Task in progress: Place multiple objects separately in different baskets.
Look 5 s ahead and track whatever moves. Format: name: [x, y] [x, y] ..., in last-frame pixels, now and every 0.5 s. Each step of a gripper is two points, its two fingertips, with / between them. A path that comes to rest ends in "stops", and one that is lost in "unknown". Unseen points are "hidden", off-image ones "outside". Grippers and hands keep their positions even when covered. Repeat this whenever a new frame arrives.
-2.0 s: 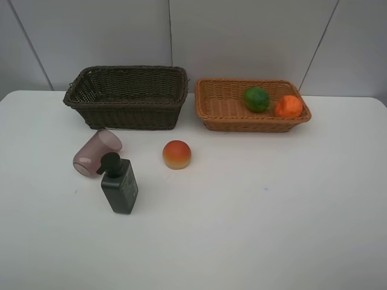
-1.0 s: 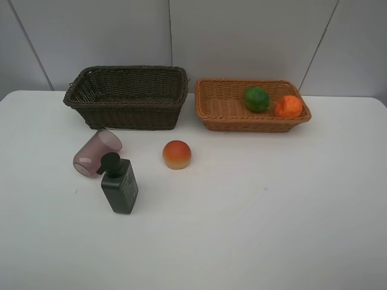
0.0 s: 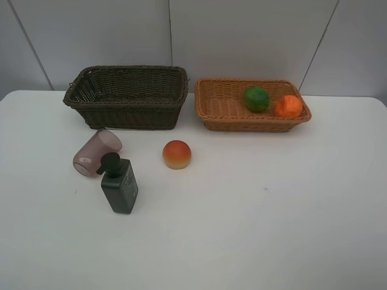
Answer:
left gripper: outside [27, 117]/[83, 120] [61, 131]/[116, 134] [61, 148]/[116, 155] [61, 165]/[114, 173] [77, 161]/[126, 167] [87, 170]/[132, 177] [96, 179]/[138, 187] [100, 185]/[136, 192] [106, 185]/[129, 191] [107, 183]/[130, 189]

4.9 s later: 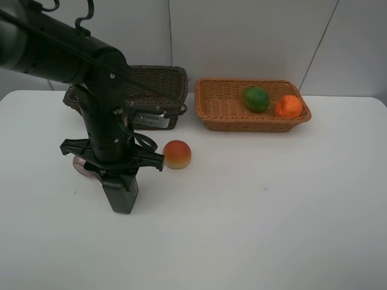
dark green pump bottle: [119, 184] [125, 174] [132, 164] [134, 147] [119, 103] [103, 60] [99, 61] [102, 78] [104, 80] [107, 82] [110, 83]
left gripper: [106, 185]/[129, 191] [112, 174]/[134, 180] [118, 163]/[140, 169] [119, 146]/[141, 152] [105, 103]/[126, 107] [90, 59]/[110, 63] [87, 61]/[105, 64] [92, 78]/[107, 81] [94, 81]/[109, 83] [92, 81]/[110, 84] [85, 80]/[112, 84]

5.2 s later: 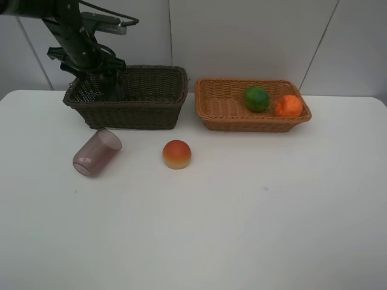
left gripper: [83, 79]/[113, 84] [86, 56]/[117, 68] [92, 43]/[127, 60] [93, 49]/[132, 66] [82, 76]/[123, 89] [70, 103]/[114, 112] [51, 134]/[91, 140] [57, 135]/[93, 142] [68, 142]/[102, 148] [75, 145]/[107, 152] [79, 147]/[110, 154]

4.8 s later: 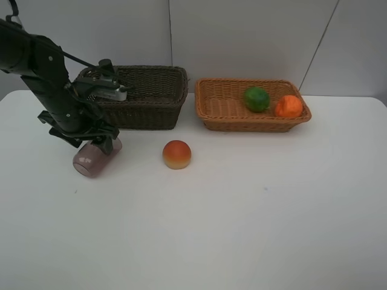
translucent pink cup: [97, 153] [95, 153] [94, 154] [94, 154] [94, 154] [94, 155] [91, 153] [84, 132] [83, 97] [100, 48] [116, 38]
left gripper: [77, 147]/[109, 155] [82, 147]/[112, 154] [84, 152]/[114, 159] [85, 152]/[115, 159] [86, 153]/[114, 159] [86, 153]/[114, 159] [82, 152]/[111, 158] [76, 129]/[109, 136] [76, 93]/[109, 100] [95, 46]/[116, 52] [112, 38]/[129, 43]

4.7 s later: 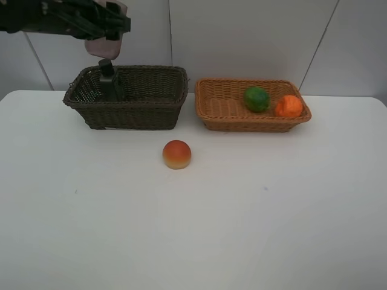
translucent pink cup: [106, 30] [122, 43] [138, 55] [154, 67] [159, 70] [160, 71] [160, 72] [159, 77] [157, 78] [155, 79] [151, 76]
left gripper: [102, 29]/[119, 35] [117, 43]/[135, 48] [133, 56]/[151, 61] [148, 70]/[167, 74] [153, 72]/[171, 77] [154, 73]/[172, 78] [154, 74]/[171, 79] [153, 79]/[171, 83] [151, 79]/[169, 84] [149, 79]/[168, 85] [144, 77]/[162, 84]

